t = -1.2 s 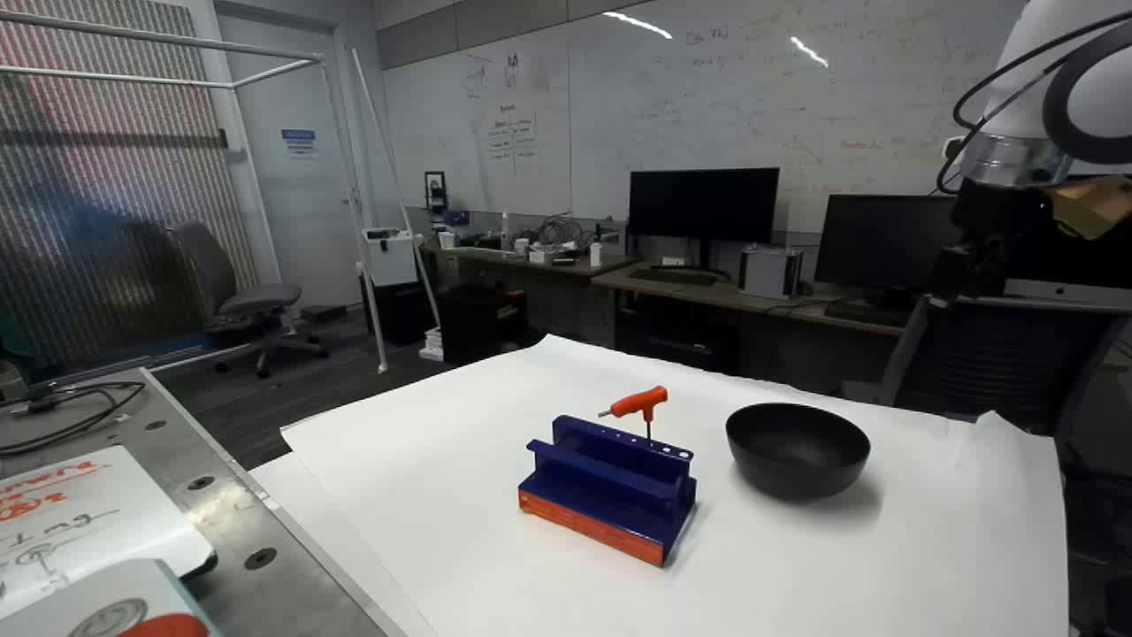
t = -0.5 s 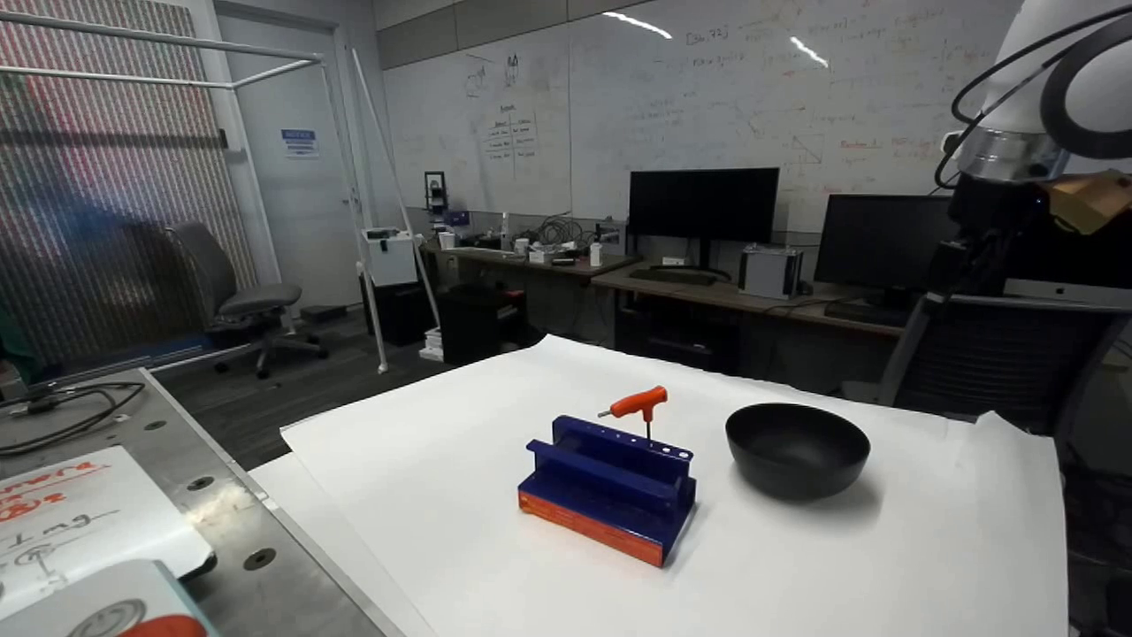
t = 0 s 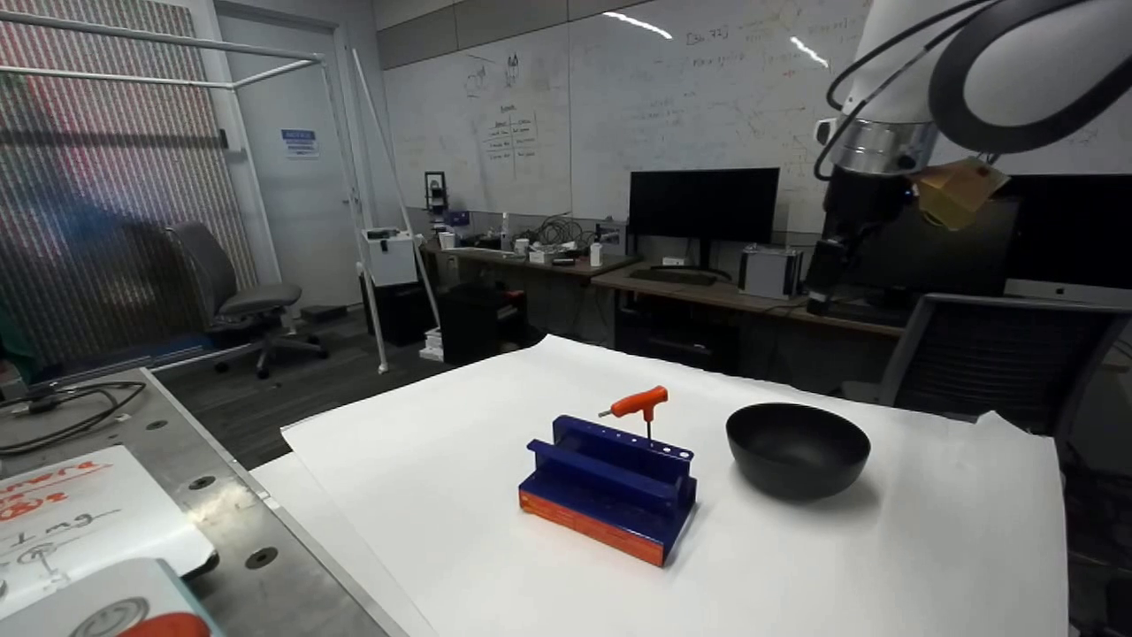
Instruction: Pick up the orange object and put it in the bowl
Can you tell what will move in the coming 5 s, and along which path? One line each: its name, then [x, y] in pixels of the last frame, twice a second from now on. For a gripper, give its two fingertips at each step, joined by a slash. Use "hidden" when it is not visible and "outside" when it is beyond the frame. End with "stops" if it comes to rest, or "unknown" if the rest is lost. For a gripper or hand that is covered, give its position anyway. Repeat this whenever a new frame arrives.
orange T-handle hex key: [642, 418] [642, 418] [642, 418] [642, 418] [642, 418] [642, 416] [642, 415] [644, 379] [682, 286] [754, 327] [782, 392]
gripper: [841, 285]/[814, 315] [729, 295]/[704, 327] [671, 336]/[668, 372] [654, 361]/[678, 392] [645, 386]/[685, 411] [631, 407]/[661, 432] [636, 421]/[644, 429] [640, 396]/[646, 403] [674, 287]/[678, 294] [752, 323]/[752, 327] [784, 409]/[785, 415]

